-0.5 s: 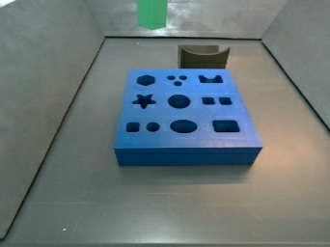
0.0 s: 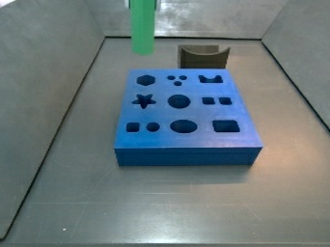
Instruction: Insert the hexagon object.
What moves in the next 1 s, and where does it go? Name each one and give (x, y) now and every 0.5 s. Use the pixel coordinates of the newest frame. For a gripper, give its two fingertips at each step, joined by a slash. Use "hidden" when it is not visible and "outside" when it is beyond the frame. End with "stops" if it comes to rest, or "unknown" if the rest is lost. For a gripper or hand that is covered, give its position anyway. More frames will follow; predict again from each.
green hexagonal peg: (143, 24) (143, 55) (144, 57)
robot gripper: (128, 9)/(156, 10) (132, 48)/(155, 50) (132, 52)/(156, 53)

